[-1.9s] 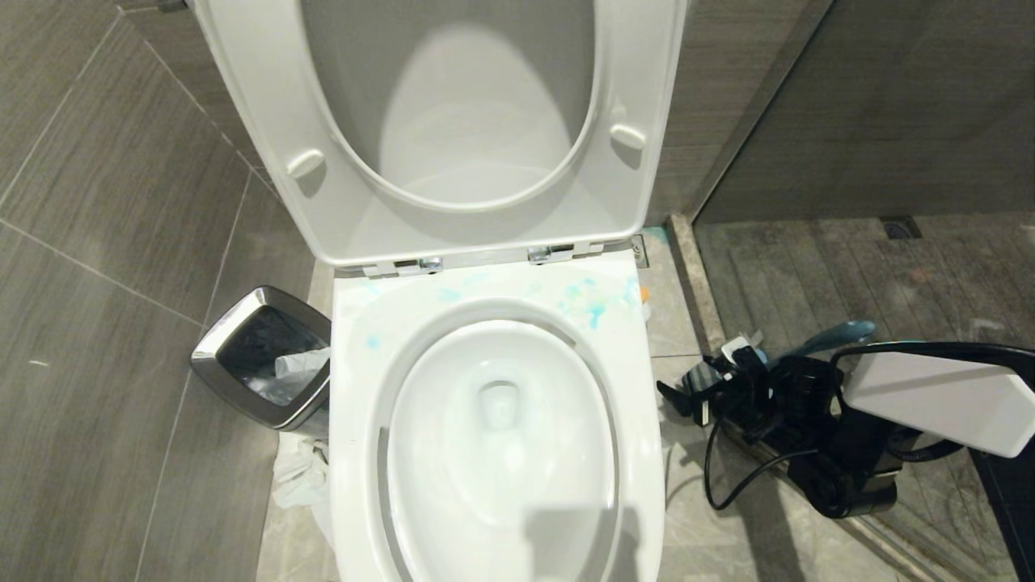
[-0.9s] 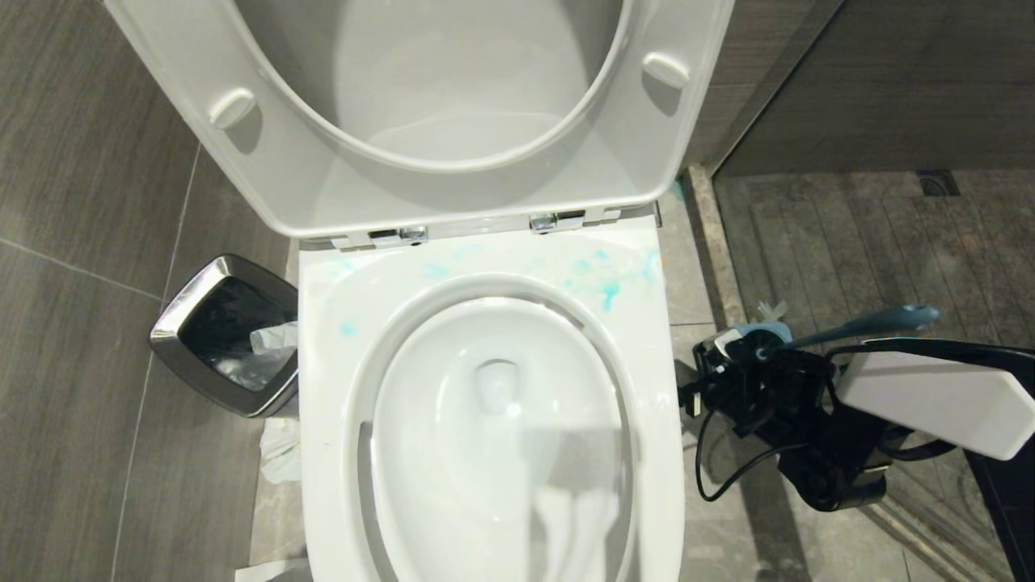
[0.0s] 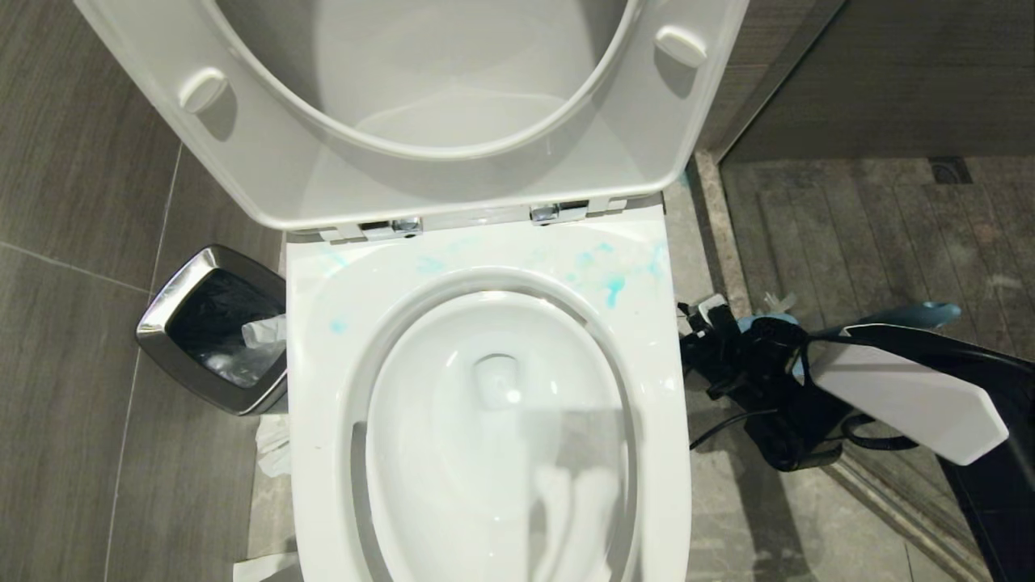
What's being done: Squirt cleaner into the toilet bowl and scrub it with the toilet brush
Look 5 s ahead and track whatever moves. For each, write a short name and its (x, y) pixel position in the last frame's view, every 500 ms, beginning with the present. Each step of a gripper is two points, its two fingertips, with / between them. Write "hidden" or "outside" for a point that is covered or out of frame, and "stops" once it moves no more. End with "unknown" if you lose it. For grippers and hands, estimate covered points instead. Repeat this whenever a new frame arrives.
robot's right gripper: (632, 331)/(680, 307) (614, 325)/(661, 299) (616, 317)/(665, 293) (618, 303)/(667, 281) (623, 289)/(674, 269) (615, 291)/(663, 269) (611, 289)/(660, 266) (619, 286)/(668, 264) (631, 283)/(681, 262) (623, 283)/(673, 261) (620, 276)/(670, 254)

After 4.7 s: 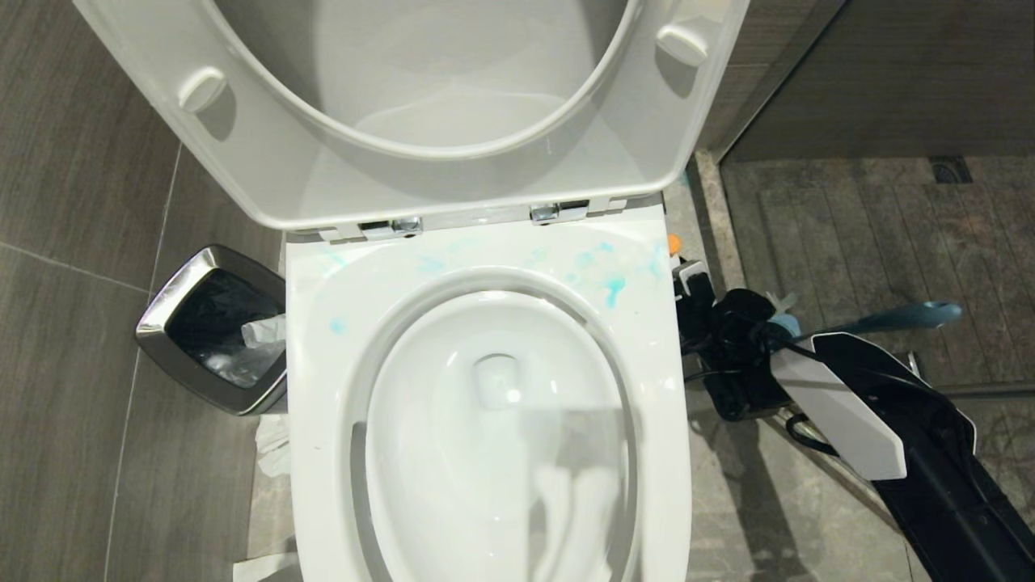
white cleaner bottle with orange cap: (650, 285) (650, 285) (650, 285) (652, 281) (656, 272) (677, 249) (715, 226) (784, 169) (884, 146) (952, 127) (964, 127)
robot's right gripper: (623, 280)/(672, 258) (620, 273)/(670, 251) (617, 274)/(666, 250) (629, 265)/(657, 251) (637, 253)/(662, 242) (658, 240)/(687, 228) (697, 214)/(731, 199) (749, 147)/(800, 134) (871, 105)/(939, 91) (999, 50)/outside (1015, 33)/outside

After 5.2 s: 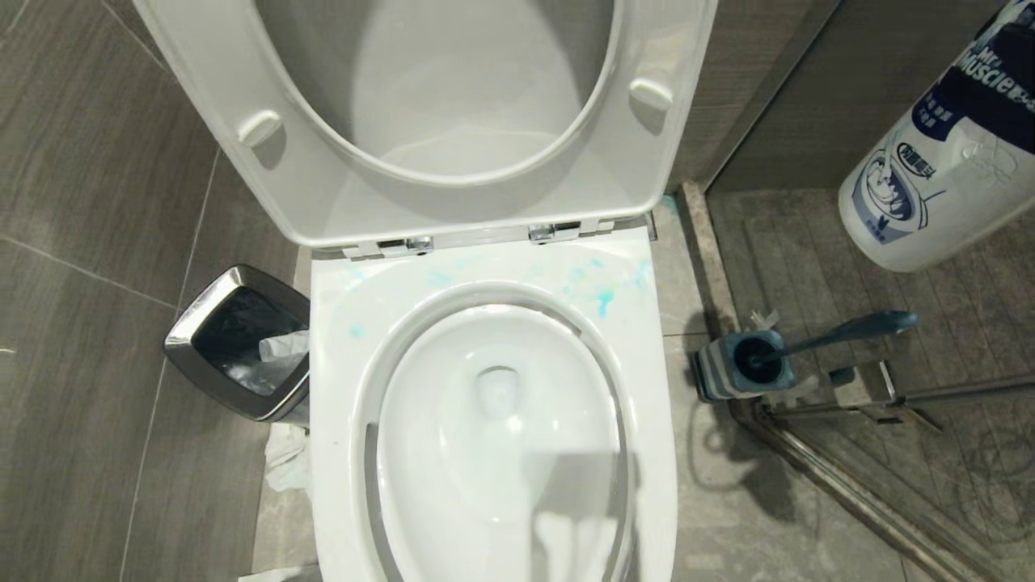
white cleaner bottle with orange cap: (961, 131) (924, 147) (840, 140) (697, 137) (669, 151) (642, 165) (617, 182) (615, 206) (629, 197) (642, 187) (642, 188)
robot's right gripper: (1016, 29)/outside (957, 67)/outside (819, 83)/(901, 61) (648, 104)/(717, 65) (594, 163)/(631, 102) (589, 173)/(607, 100) (588, 210)/(580, 143) (598, 236)/(565, 186) (605, 232)/(562, 190) (608, 246)/(561, 211) (606, 251)/(560, 215)

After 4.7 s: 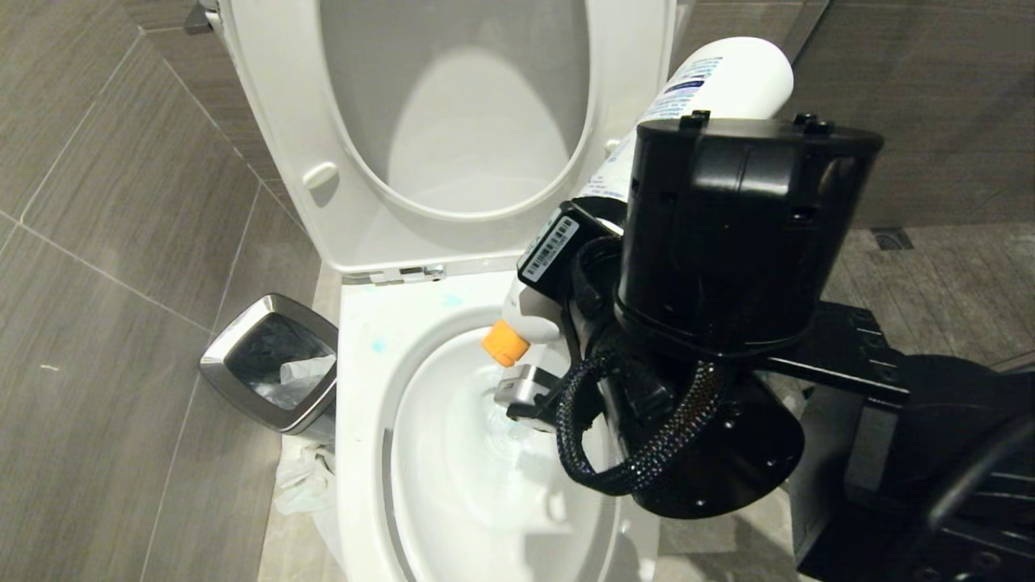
white cleaner bottle with orange cap: (647, 184) (639, 190) (632, 195) (631, 198) (655, 193) (679, 187) (710, 191) (723, 235) (767, 247) (891, 188) (912, 144)
robot's right gripper: (609, 249)/(563, 215) (606, 256)/(561, 221) (596, 253)/(552, 217) (579, 261)/(536, 225) (583, 259)/(541, 222) (604, 248)/(566, 205) (643, 243)/(619, 190) (671, 250)/(683, 188) (748, 246)/(804, 194) (855, 198)/(930, 153) (856, 119)/(934, 74)

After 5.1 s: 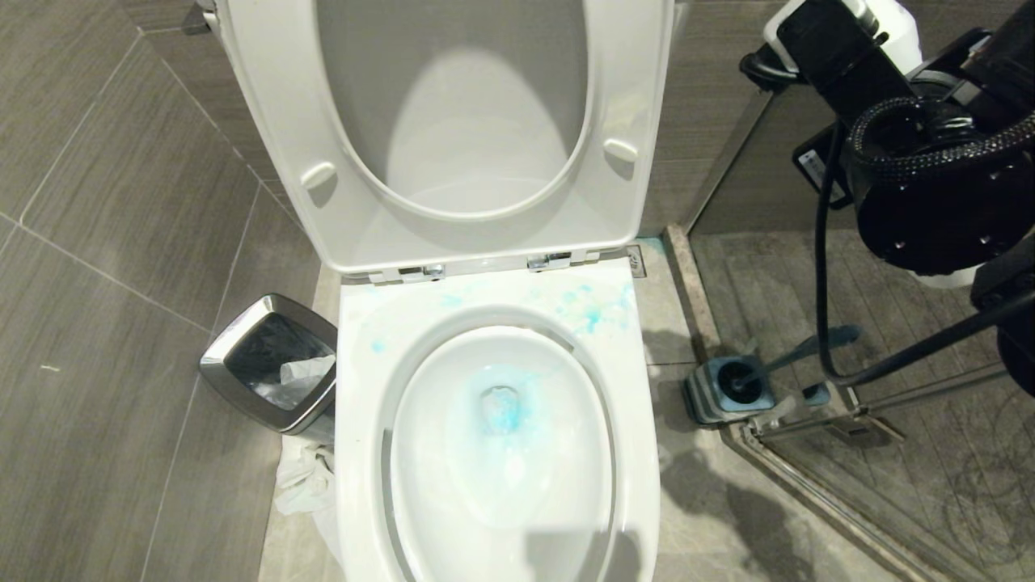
white cleaner bottle with orange cap: (915, 133) (919, 86) (881, 86) (845, 105) (809, 124) (778, 155) (748, 189) (718, 222) (695, 251) (676, 266) (660, 260)
robot's right gripper: (853, 118)/(925, 72) (859, 61)/(926, 10) (843, 63)/(907, 24) (822, 57)/(880, 46) (792, 88)/(842, 82) (777, 99)/(820, 97) (748, 157)/(785, 154) (703, 203)/(736, 197) (682, 241)/(711, 235) (667, 246)/(694, 240) (651, 244)/(677, 235)

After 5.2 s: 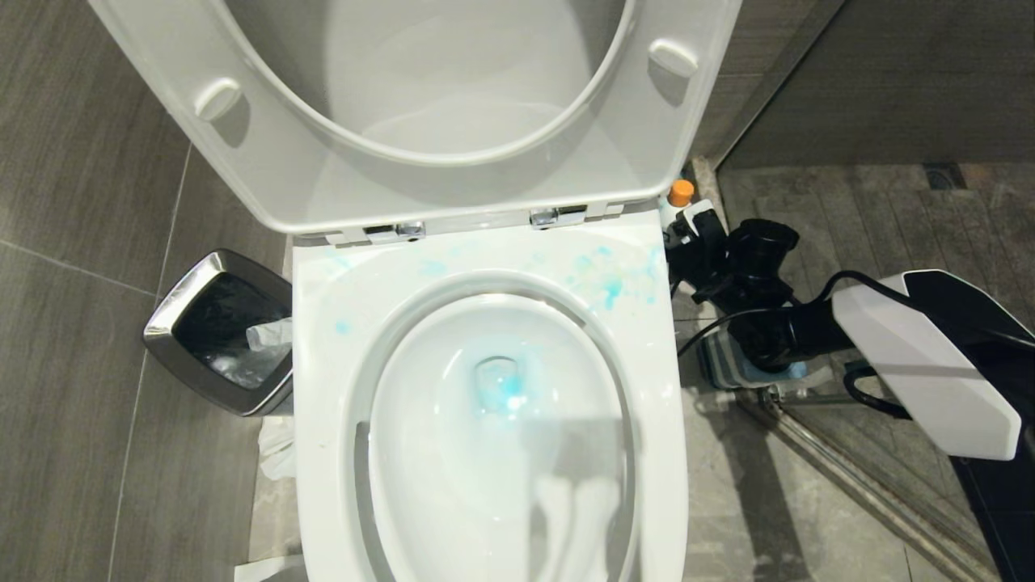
robot's right gripper: (646, 237)/(671, 226) (641, 228)/(666, 217) (639, 227)/(664, 216) (640, 227)/(664, 215) (640, 229)/(664, 218) (634, 231)/(674, 213) (624, 239)/(673, 220) (618, 248)/(670, 229) (625, 245)/(681, 227) (657, 238)/(722, 222) (706, 230)/(753, 218)

